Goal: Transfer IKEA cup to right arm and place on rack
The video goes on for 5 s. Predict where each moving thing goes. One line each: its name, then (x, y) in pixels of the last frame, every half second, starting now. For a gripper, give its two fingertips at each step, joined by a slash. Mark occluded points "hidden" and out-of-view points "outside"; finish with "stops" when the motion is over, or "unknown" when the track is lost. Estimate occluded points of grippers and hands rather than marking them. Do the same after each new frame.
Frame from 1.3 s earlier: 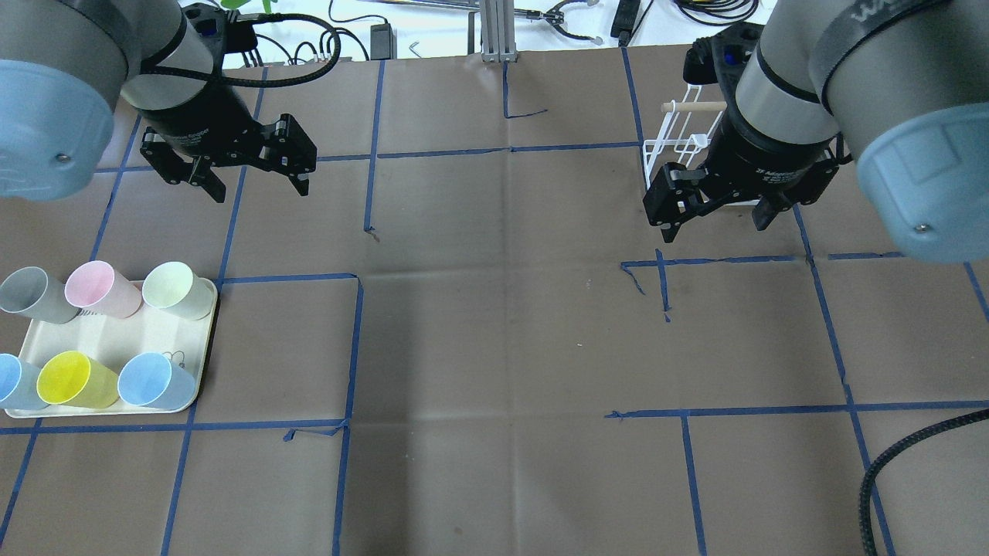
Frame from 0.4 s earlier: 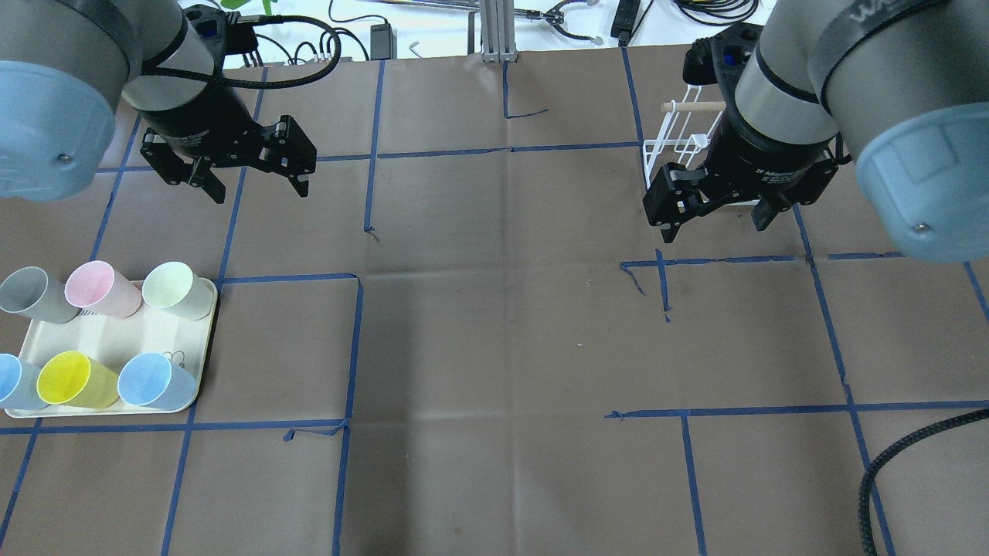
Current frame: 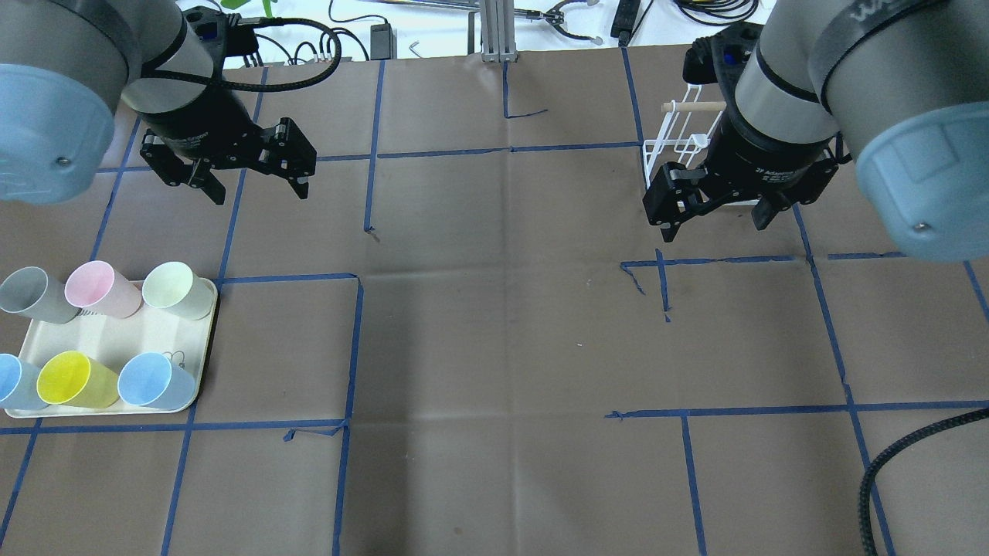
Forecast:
white plastic cup: (179, 290) (179, 290) (179, 290) (179, 290) (179, 290) (179, 290) (176, 290) (165, 288) (155, 286) (125, 250) (149, 183)
robot's left gripper: (225, 198)/(301, 193) (198, 192)/(273, 188) (92, 194)/(164, 192) (72, 218)/(140, 218) (119, 253)/(180, 253) (152, 274)/(208, 274) (163, 282)/(216, 281) (169, 289)/(208, 288) (179, 289)/(182, 289) (143, 248)/(144, 248) (145, 168)/(147, 168)

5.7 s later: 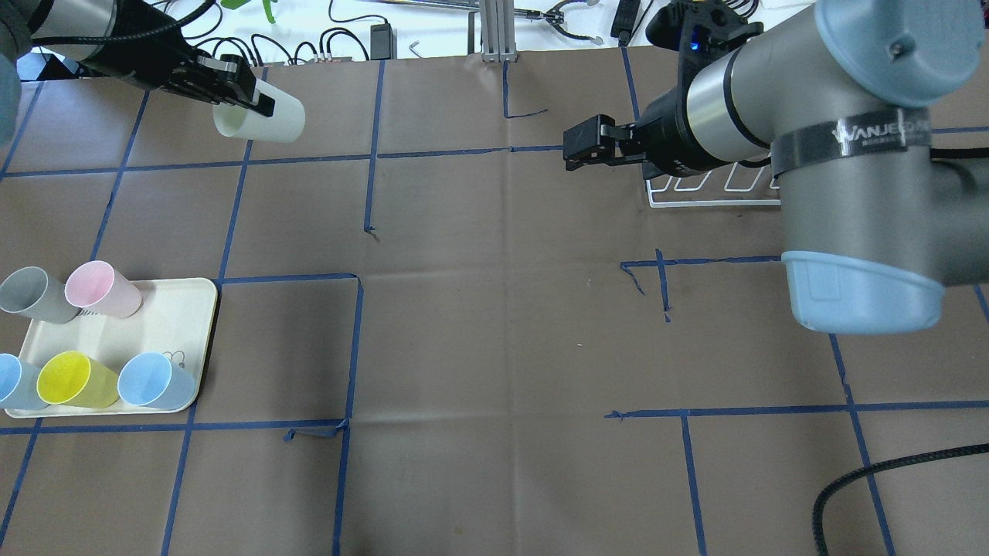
white plastic cup: (261, 116) (334, 103) (385, 128) (423, 140) (452, 144) (466, 156) (471, 163) stops
robot's left gripper: (270, 109)/(272, 109) (344, 99)/(345, 99) (389, 136)/(390, 136) (435, 168)/(436, 169) (459, 167)/(460, 168) (474, 174)/(475, 175) (476, 186)/(477, 187) stops
robot's right gripper: (571, 162)/(640, 172) (526, 131)/(581, 166) (538, 108)/(565, 173) (555, 125)/(556, 199) (558, 135)/(551, 210) (547, 147)/(544, 219) (532, 123)/(533, 194) (509, 112)/(516, 181) (497, 117)/(506, 186) (482, 116)/(493, 184) (480, 115)/(490, 180)

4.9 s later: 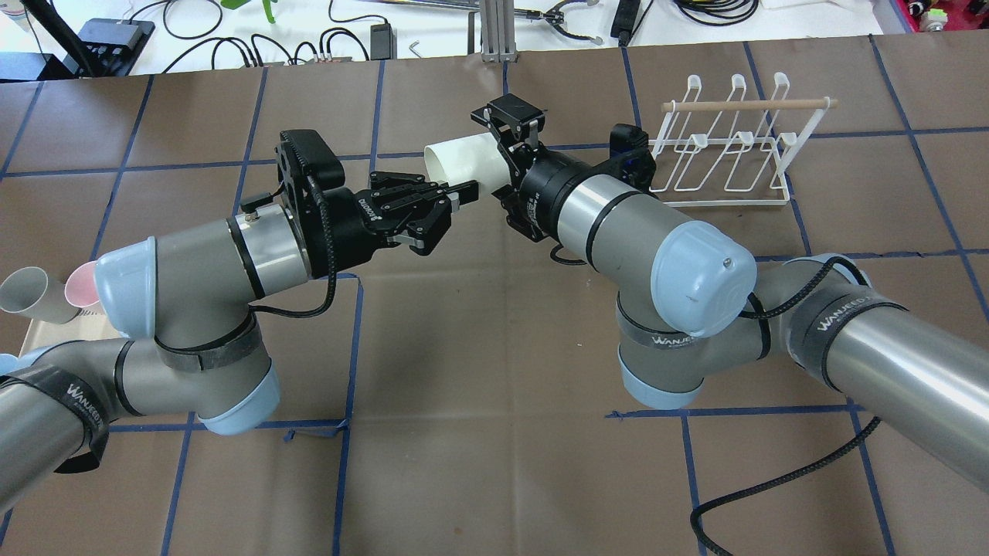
white plastic cup: (471, 164) (470, 163) (469, 161) (468, 160) (485, 140) (548, 96) (613, 79) (667, 57) (695, 37) (704, 34) (703, 45)
robot's left gripper: (476, 187)/(477, 188) (476, 186)/(477, 187) (470, 179)/(481, 189) (443, 165)/(480, 194) (383, 143)/(425, 166) (308, 130)/(358, 133) (284, 138)/(344, 130) (227, 159)/(301, 158) (214, 168)/(292, 167) (178, 210)/(255, 206) (97, 273)/(175, 267)
robot's right gripper: (480, 115)/(491, 181) (477, 119)/(486, 172) (475, 122)/(484, 170) (475, 123)/(484, 169) (488, 102)/(496, 148) (558, 52)/(571, 94) (612, 36)/(641, 62) (665, 10)/(706, 18) (680, 2)/outside outside (686, 19)/(726, 16)

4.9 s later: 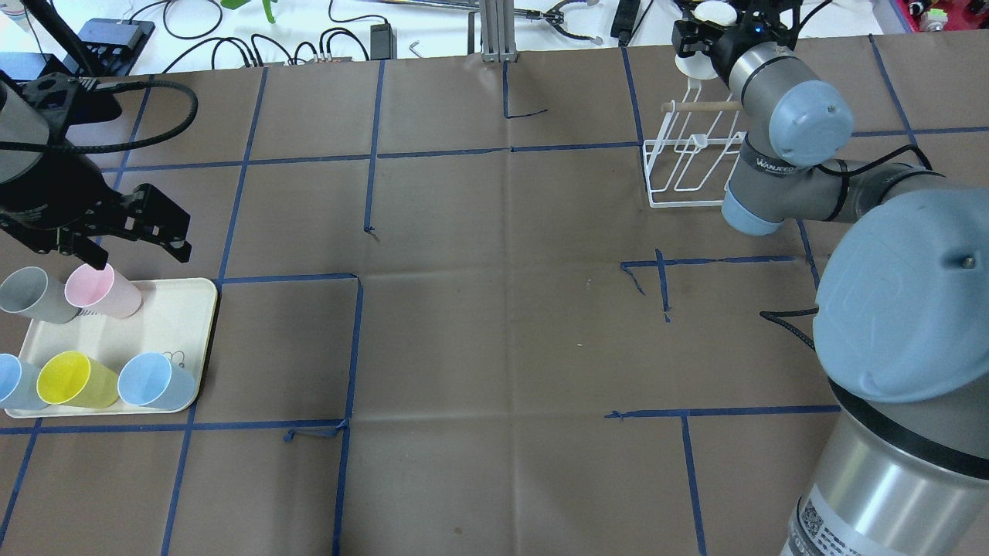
white plastic cup: (705, 42) (694, 64) (688, 90) (686, 100) (686, 100) (686, 100) hidden (686, 100) stops
light blue plastic cup: (156, 381) (156, 381) (156, 381) (156, 381) (156, 381) (154, 382) (145, 381) (103, 334) (87, 213) (200, 107) (317, 16)
robot's left gripper: (110, 262)/(187, 255) (47, 326)/(123, 322) (84, 350)/(152, 348) (124, 364)/(186, 362) (140, 372)/(198, 370) (136, 382)/(191, 381) (158, 383)/(167, 383) (126, 340)/(127, 340) (96, 207)/(98, 207) (215, 85)/(216, 85) (313, 13)/(314, 13)
robot's right gripper: (687, 15)/(727, 12) (678, 35)/(717, 32) (677, 39)/(718, 35) (673, 33)/(731, 29) outside outside (602, 14)/(651, 51) (568, 46)/(590, 105) (560, 55)/(561, 123) (574, 54)/(570, 123) (583, 60)/(578, 129)

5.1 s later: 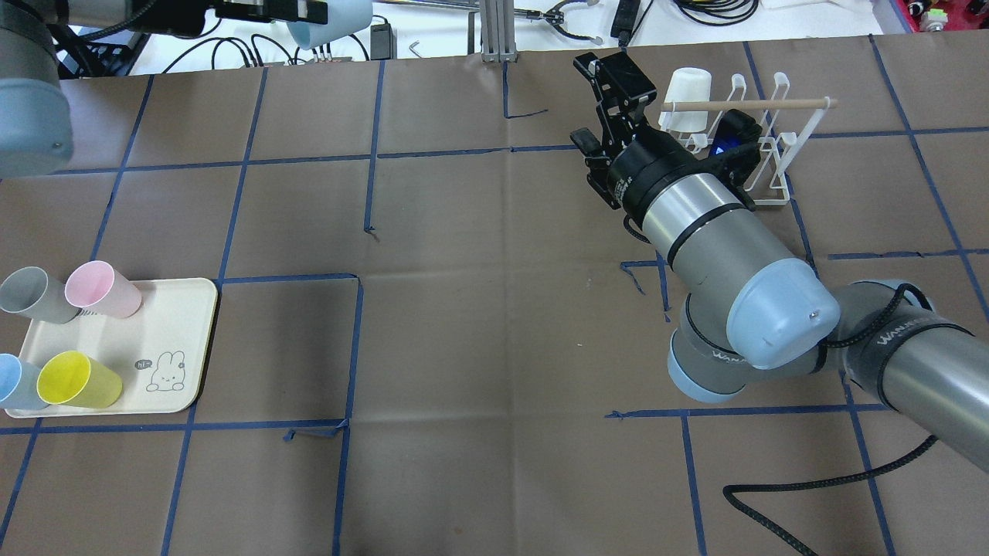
light blue plastic cup: (331, 14) (409, 51) (446, 84) (464, 100) stops
robot's left gripper: (327, 15)/(327, 15) (409, 68)/(410, 69) (447, 106)/(448, 107) (465, 124)/(466, 125) (467, 127)/(468, 128) (470, 128)/(471, 129) (470, 128)/(471, 128) (472, 128)/(473, 129) (473, 129)/(474, 129) (473, 125)/(474, 126) (450, 111)/(480, 127)
robot's right gripper: (583, 60)/(578, 129) (577, 71)/(574, 139) (560, 85)/(554, 155) (534, 83)/(531, 155) (511, 69)/(509, 141) (492, 54)/(492, 127) (479, 53)/(482, 124) (475, 55)/(478, 122) (471, 64)/(475, 115) stops

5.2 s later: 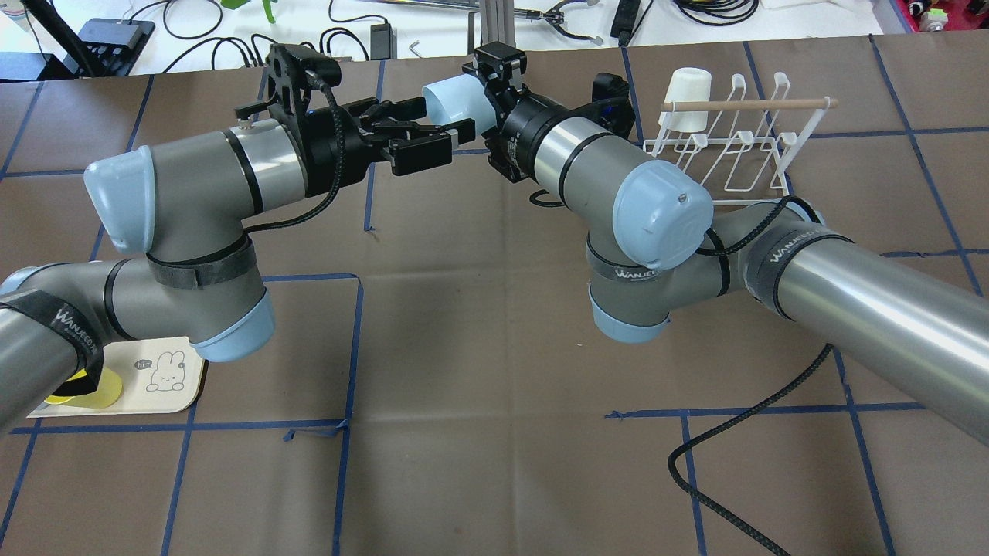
light blue plastic cup: (465, 103) (479, 108) (545, 78) (624, 52) (701, 36) (749, 24) (786, 22) (796, 33) (794, 45) (784, 65) (768, 97)
robot's left gripper: (427, 106)/(471, 126) (363, 95)/(410, 107) (309, 96)/(361, 96) (279, 110)/(339, 105) (224, 155)/(296, 151) (210, 196)/(286, 192) (217, 191)/(293, 186) (219, 185)/(295, 179) stops
robot's right gripper: (470, 68)/(475, 116) (483, 67)/(492, 112) (546, 33)/(561, 74) (618, 11)/(643, 43) outside/(741, 6) outside outside (777, 10)/(815, 8) (772, 23)/(810, 21) (763, 42)/(800, 41) (758, 45)/(807, 44)

